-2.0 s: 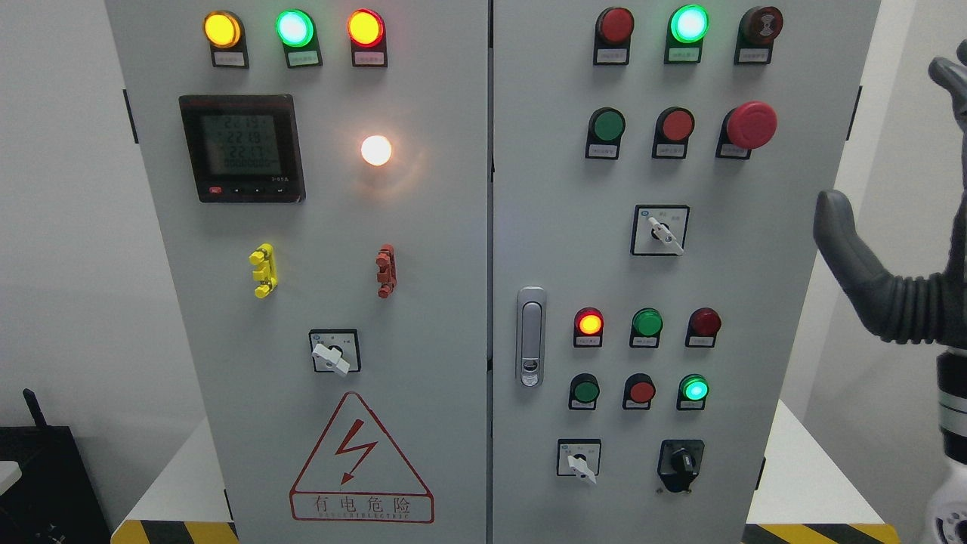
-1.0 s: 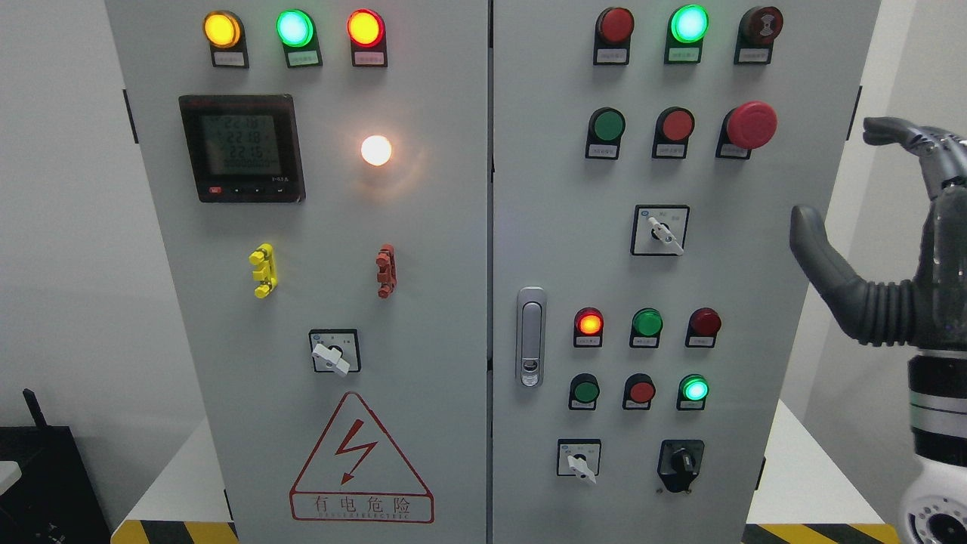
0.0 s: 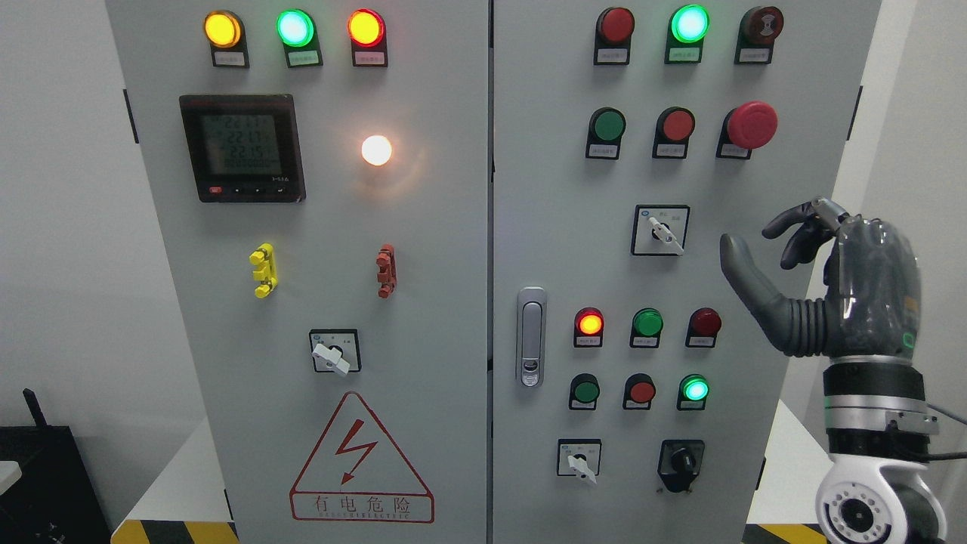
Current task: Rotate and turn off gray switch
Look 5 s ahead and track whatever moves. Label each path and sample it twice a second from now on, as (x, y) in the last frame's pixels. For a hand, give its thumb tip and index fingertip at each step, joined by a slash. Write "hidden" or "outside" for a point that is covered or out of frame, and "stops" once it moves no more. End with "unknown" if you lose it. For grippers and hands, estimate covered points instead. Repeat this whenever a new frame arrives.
gray robot hand: (728, 239)/(765, 233) (697, 248)/(734, 248) (684, 249)/(721, 252) (662, 244)/(701, 247) (644, 241)/(683, 243) (638, 243)/(676, 241) (638, 241)/(675, 240) (641, 238)/(674, 240) (642, 235)/(674, 240) stops

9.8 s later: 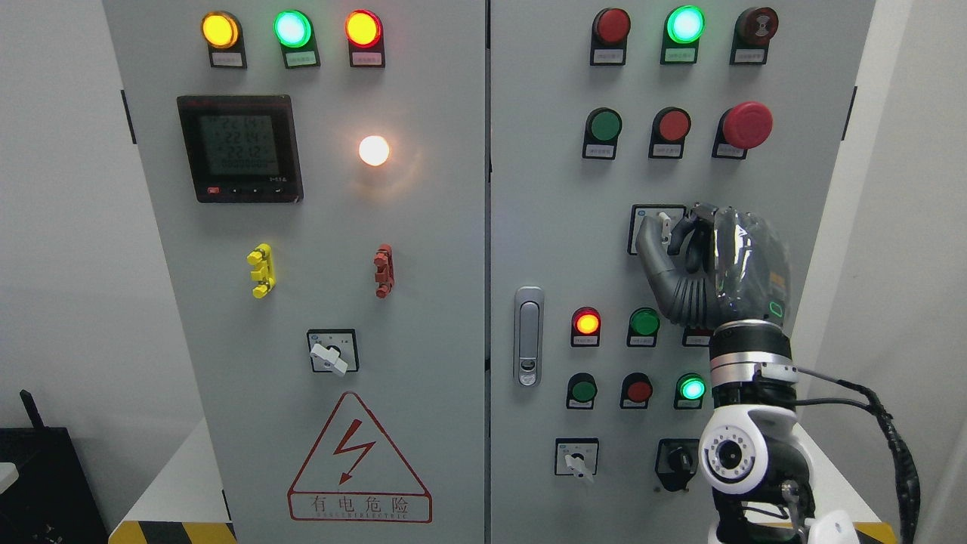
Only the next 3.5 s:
gray robot hand: (645, 221)/(671, 251) (647, 219)/(675, 261) (651, 218)/(680, 263) (660, 213)/(689, 258) (665, 235)/(687, 267) (659, 281)/(680, 258) (655, 311)/(700, 231) (656, 319)/(724, 213)

